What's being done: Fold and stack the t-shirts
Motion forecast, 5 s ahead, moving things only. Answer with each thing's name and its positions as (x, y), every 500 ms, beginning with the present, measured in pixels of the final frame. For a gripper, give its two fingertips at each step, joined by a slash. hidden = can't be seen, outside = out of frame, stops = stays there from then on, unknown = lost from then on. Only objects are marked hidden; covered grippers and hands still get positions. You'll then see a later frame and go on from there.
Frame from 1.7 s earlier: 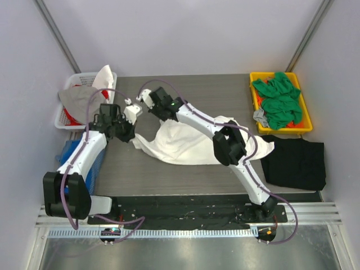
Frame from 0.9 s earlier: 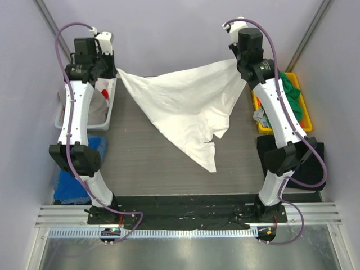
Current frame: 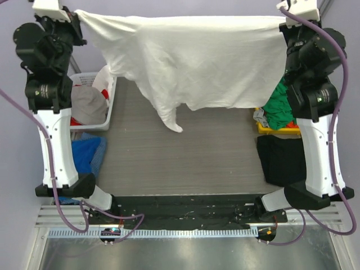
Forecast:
white t-shirt with robot arm print: (188, 63) (177, 83) (181, 78) (183, 72) (179, 60) (185, 101) (188, 121) (186, 128) (185, 130) (185, 133) (185, 136)
robot's left gripper: (76, 13)/(77, 13) (58, 20)/(58, 20) (66, 10)/(66, 10) (87, 9)/(87, 9) (81, 25)/(81, 25) (111, 91)/(111, 91) (122, 127)/(122, 127) (121, 156)/(122, 156) (120, 163)/(120, 163) (119, 165)/(119, 165) (112, 167)/(118, 181)
robot's right gripper: (309, 14)/(309, 14) (314, 30)/(314, 30) (294, 37)/(294, 37) (278, 19)/(278, 19) (284, 40)/(284, 40) (269, 90)/(269, 90) (258, 124)/(258, 124) (252, 146)/(252, 146) (251, 153)/(251, 153) (251, 160)/(252, 159) (251, 171)/(256, 166)

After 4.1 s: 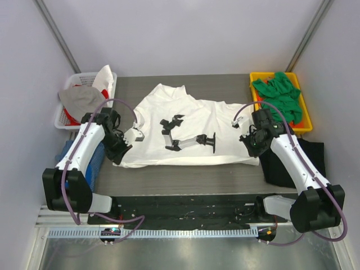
robot's left gripper: (120, 163)/(120, 164) (118, 167)/(118, 168) (112, 165)/(119, 179) (129, 143)/(138, 153) (141, 103)/(153, 112) (139, 96)/(153, 104) (134, 91)/(148, 100) (130, 90)/(143, 100) (120, 90)/(134, 99) stops
robot's right gripper: (251, 154)/(251, 154) (250, 166)/(254, 162) (251, 169)/(256, 164) (245, 151)/(250, 147) (242, 130)/(247, 127) (240, 124)/(245, 121) (241, 124)/(245, 121) (241, 124)/(246, 121) (242, 120)/(246, 117) (234, 104)/(238, 102) (234, 101)/(237, 98)

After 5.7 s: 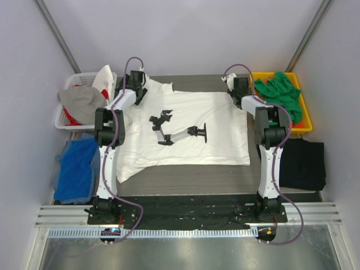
robot's left gripper: (118, 91)/(132, 100) (119, 91)/(133, 100) (117, 80)/(134, 89) (114, 133)/(127, 146) (115, 153)/(125, 164) (111, 160)/(119, 168) (111, 169)/(117, 176) (113, 168)/(119, 173) (114, 169)/(118, 172) (114, 171)/(116, 173) (115, 171)/(115, 171)
robot's right gripper: (240, 100)/(244, 98) (244, 102)/(248, 99) (241, 121)/(252, 114) (249, 157)/(259, 150) (246, 164)/(255, 156) (244, 166)/(252, 160) (244, 164)/(252, 158) stops

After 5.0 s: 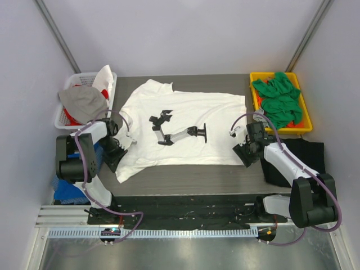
white t-shirt with robot arm print: (180, 128) (180, 128) (180, 128) (180, 128) (180, 128) (180, 128) (180, 127) (180, 125) (180, 122) (180, 119) (180, 117)
robot's left gripper: (115, 171)/(115, 171) (119, 168)/(119, 168) (118, 166)/(118, 166) (117, 166)/(117, 166) (117, 166)/(117, 166) (116, 167)/(116, 167) (118, 163)/(118, 163) (119, 150)/(119, 150) (118, 134)/(118, 134) (117, 119)/(117, 119) (121, 101)/(121, 101)
robot's right gripper: (245, 163)/(253, 157) (247, 160)/(256, 154) (244, 155)/(252, 149) (244, 159)/(250, 154) (243, 162)/(249, 158) (245, 161)/(246, 160) (247, 161)/(247, 161) (251, 147)/(251, 147) (251, 142)/(251, 142) (251, 139)/(251, 139) (246, 132)/(246, 132)

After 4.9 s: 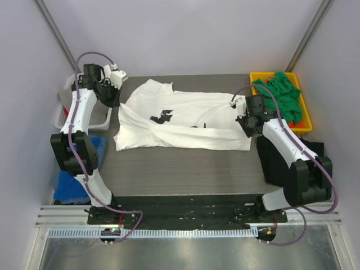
robot's left gripper: (120, 105)/(120, 105) (127, 107)/(127, 107) (132, 113)/(132, 113) (130, 113)/(130, 113) (128, 113)/(129, 113) (133, 104)/(138, 108) (150, 118)/(153, 121) (148, 117)/(152, 120) (148, 112)/(152, 116) (151, 116)/(154, 119) (154, 119)/(154, 119)

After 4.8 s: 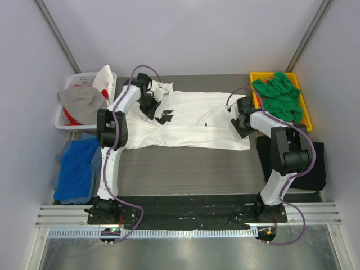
white t-shirt with robot arm print: (182, 117) (182, 117) (182, 117) (182, 117) (182, 117) (182, 117) (182, 121) (182, 125) (182, 129) (182, 140) (180, 145)
robot's left gripper: (153, 119)/(153, 119) (154, 115)/(154, 115) (154, 109)/(156, 111) (145, 108)/(155, 117) (138, 123)/(148, 134) (134, 129)/(143, 140) (133, 129)/(142, 140) (128, 133)/(138, 146) (127, 141)/(137, 155) (126, 152)/(135, 167) (120, 166)/(128, 182)
robot's right gripper: (244, 136)/(249, 133) (244, 137)/(249, 133) (244, 137)/(249, 133) (241, 135)/(253, 128) (239, 136)/(253, 128) (239, 145)/(251, 136) (239, 145)/(251, 135) (241, 147)/(252, 136) (245, 158)/(254, 145) (246, 170)/(254, 157) (249, 177)/(257, 164)

